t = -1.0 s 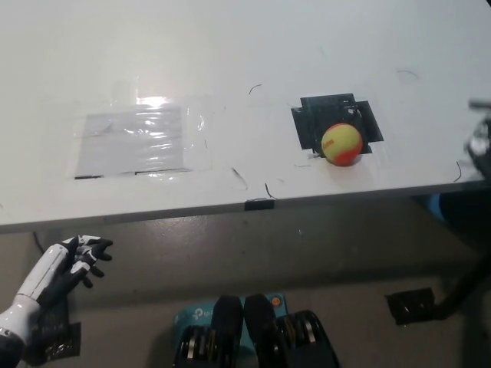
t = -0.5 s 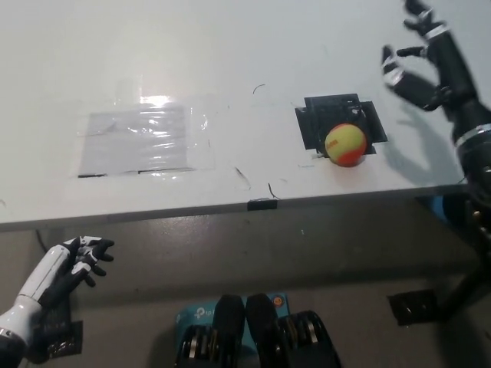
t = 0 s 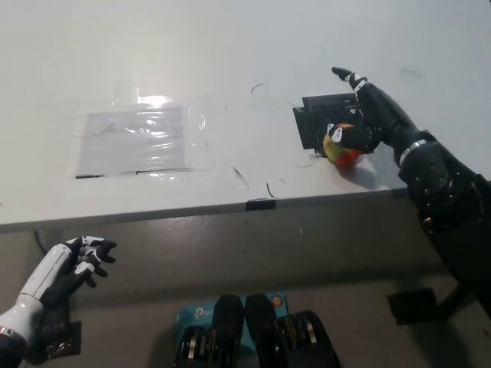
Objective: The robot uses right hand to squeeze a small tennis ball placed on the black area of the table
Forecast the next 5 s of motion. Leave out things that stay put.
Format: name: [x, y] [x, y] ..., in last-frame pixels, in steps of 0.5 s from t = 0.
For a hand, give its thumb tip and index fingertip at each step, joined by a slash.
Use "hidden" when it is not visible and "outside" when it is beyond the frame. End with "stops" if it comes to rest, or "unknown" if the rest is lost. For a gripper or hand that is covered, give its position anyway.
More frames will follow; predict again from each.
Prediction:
yellow and red tennis ball: [343, 145] [344, 141] [335, 140] [343, 147] [383, 114] [430, 82] [447, 77] [430, 87] [380, 107] [351, 141] [359, 142]
left robot hand: [104, 247]/[117, 244] [114, 245]/[123, 241] [117, 234]/[125, 228] [115, 229]/[124, 231] [113, 232]/[123, 237] [111, 233]/[122, 240] [112, 234]/[122, 239] [108, 238]/[119, 243] [110, 239]/[119, 245] [105, 235]/[119, 243] [110, 237]/[120, 238]
right robot hand: [330, 127]/[333, 69] [325, 150]/[343, 113] [315, 145]/[328, 109] [317, 153]/[323, 129] [362, 106]/[370, 89] [417, 65]/[413, 59] [437, 56]/[426, 54] [417, 68]/[408, 66] [354, 103]/[354, 90] [326, 146]/[335, 106] [339, 149]/[341, 113]

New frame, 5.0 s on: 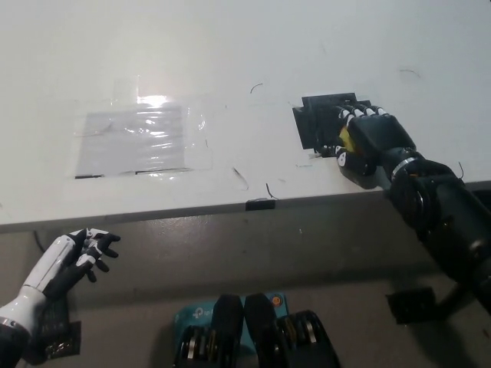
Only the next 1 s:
right robot hand: [339, 149]/[341, 113] [337, 155]/[339, 109] [351, 123]/[356, 52]

